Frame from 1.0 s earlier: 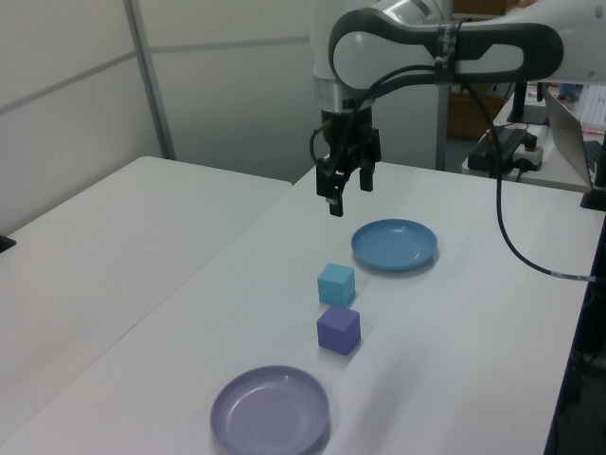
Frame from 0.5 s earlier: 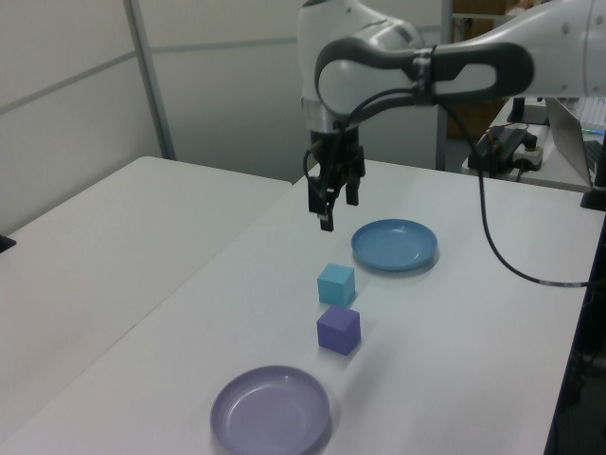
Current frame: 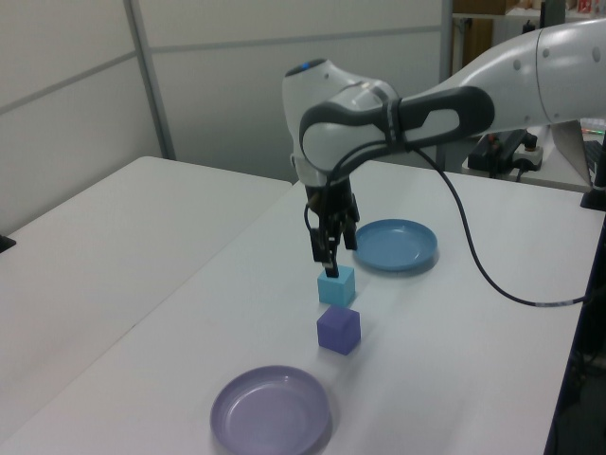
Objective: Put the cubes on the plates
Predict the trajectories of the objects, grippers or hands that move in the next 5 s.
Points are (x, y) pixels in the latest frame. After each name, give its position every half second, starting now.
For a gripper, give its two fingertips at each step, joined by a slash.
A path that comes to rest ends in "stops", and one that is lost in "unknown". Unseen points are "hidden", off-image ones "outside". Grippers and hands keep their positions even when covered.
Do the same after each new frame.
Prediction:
purple cube: (339, 330) (339, 330) (339, 328) (310, 324) (274, 365) (271, 398) stops
gripper: (351, 250)/(334, 275) (353, 308)/(331, 338) (351, 315)/(337, 335) (320, 306)/(306, 326) (287, 353)/(273, 376) (287, 355)/(265, 396) (304, 286)/(277, 319) (346, 224)/(322, 249) (357, 241)/(334, 265) (359, 255)/(337, 279) (355, 261)/(334, 286)

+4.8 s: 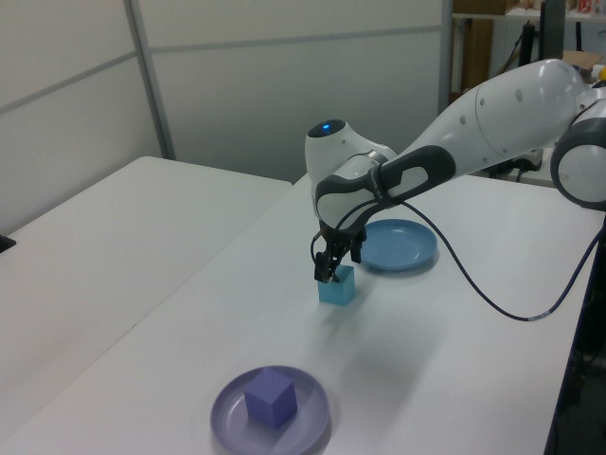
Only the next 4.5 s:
light blue cube: (336, 284) (335, 284) (335, 282) (342, 265) (370, 237) (397, 231) (398, 238) stops
gripper: (356, 263)/(335, 287) (352, 251)/(330, 275) (352, 267)/(331, 291) (343, 264)/(329, 280) (388, 218)/(375, 231) (405, 215)/(389, 233) (362, 199)/(339, 217) (341, 209)/(312, 229) (333, 217)/(304, 243) (334, 216)/(306, 242)

